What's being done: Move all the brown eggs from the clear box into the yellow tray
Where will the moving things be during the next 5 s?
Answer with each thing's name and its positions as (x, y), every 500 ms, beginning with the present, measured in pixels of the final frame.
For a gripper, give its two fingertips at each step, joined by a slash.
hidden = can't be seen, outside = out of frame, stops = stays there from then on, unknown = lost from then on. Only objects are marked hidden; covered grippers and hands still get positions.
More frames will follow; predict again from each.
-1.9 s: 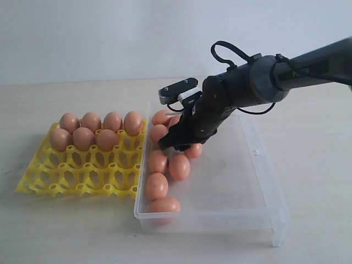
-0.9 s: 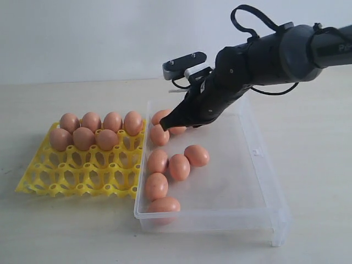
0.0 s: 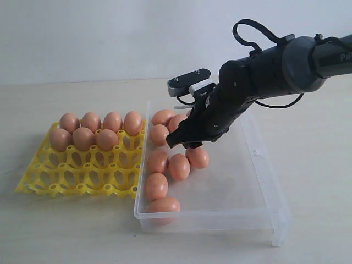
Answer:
brown egg: (197, 157) (200, 160) (206, 164) (205, 164) (201, 164) (201, 165) (201, 166) (201, 164) (199, 147) hidden hidden
brown egg: (179, 167) (179, 167) (179, 167) (179, 167) (179, 167) (176, 168) (176, 174) stops
robot's right gripper: (183, 143)/(202, 134) (185, 150)/(203, 141) (188, 158)/(206, 149) (188, 154)/(208, 144) (186, 151)/(210, 141) (184, 161)/(208, 152) (184, 168)/(207, 160) (184, 165)/(204, 157) (180, 149)/(201, 140) (123, 102)/(149, 94) (99, 124)/(123, 117)

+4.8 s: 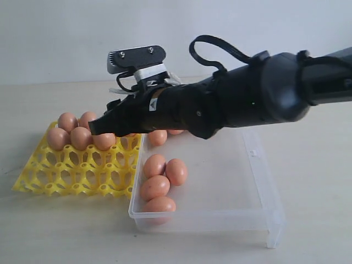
brown egg: hidden hidden hidden (127, 131) (127, 140) stops
brown egg: (176, 172) (176, 172) (176, 172) (176, 172) (176, 172) (176, 172) (176, 172) (176, 172) (176, 172) (181, 168) (182, 167)
robot's right gripper: (107, 119)/(133, 111) (107, 120)/(130, 117) (110, 121)/(132, 118) (109, 120)/(131, 116) (107, 121)/(133, 116) (143, 113)/(143, 113) (179, 158)/(199, 147) (168, 161)/(188, 152) (164, 165)/(188, 155) (165, 173)/(188, 163) (164, 171)/(187, 161)

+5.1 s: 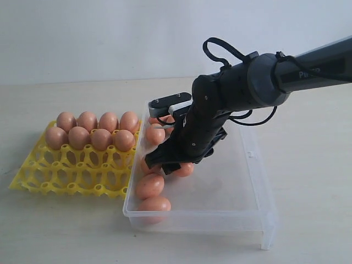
brown egg: (182, 167) (181, 166) (179, 152) hidden hidden hidden hidden hidden hidden hidden (43, 154)
robot's right gripper: (164, 170)/(187, 160) (163, 167)/(184, 158) (162, 159)/(182, 149) (102, 90)/(127, 81) (51, 103)/(77, 95) (24, 134)/(50, 125) (16, 132)/(43, 123) (21, 141)/(47, 131) (18, 143)/(51, 130) (21, 148)/(53, 134) (36, 168)/(67, 151)

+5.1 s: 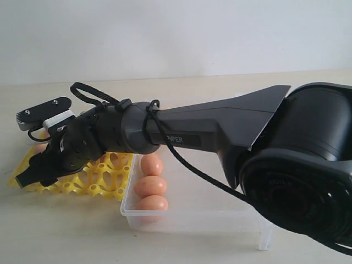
brown egg: hidden (125, 145) (131, 145) (134, 145) stops
brown egg: (43, 154) (47, 161) (52, 163) (55, 166) stops
brown egg: (152, 165) (156, 165) (162, 165) (166, 166) (167, 166) (167, 166) (167, 166) (167, 166) (167, 166) (168, 167) (170, 168)
yellow egg tray: (78, 160) (81, 164) (86, 166) (90, 167) stops
clear plastic box: (198, 170) (203, 170) (211, 169) (216, 168) stops
robot's right gripper: (40, 173)/(71, 156) (54, 183)/(81, 165) (61, 187)/(87, 168) (83, 183)/(109, 164) (76, 127)/(106, 108) (176, 139)/(202, 123) (185, 149)/(210, 139) (165, 146)/(191, 139) (160, 149)/(184, 144) (159, 154)/(183, 148) (157, 159)/(181, 151)

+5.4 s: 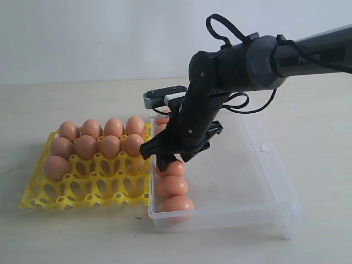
brown egg: (171, 169) (173, 168) (175, 167) (178, 160) (179, 154) hidden hidden hidden hidden hidden hidden
robot's right gripper: (160, 167)/(183, 159) (162, 177)/(184, 166) (160, 171)/(182, 160) (160, 167)/(179, 157) (161, 122)/(182, 113) (88, 114)/(115, 104) (45, 128)/(72, 119) (44, 139)/(69, 130) (48, 146)/(72, 134) stops

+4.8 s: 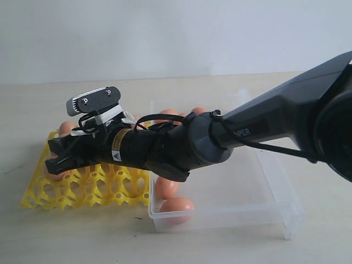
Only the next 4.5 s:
robot's right gripper: (50, 145)/(74, 134) (50, 145)/(73, 134) (54, 150)/(78, 138) (46, 111)/(76, 100) (145, 118)/(158, 112) (189, 137)/(212, 134) (180, 180)/(202, 178) (172, 178)/(197, 177) (168, 174)/(193, 174) (163, 172)/(185, 172)

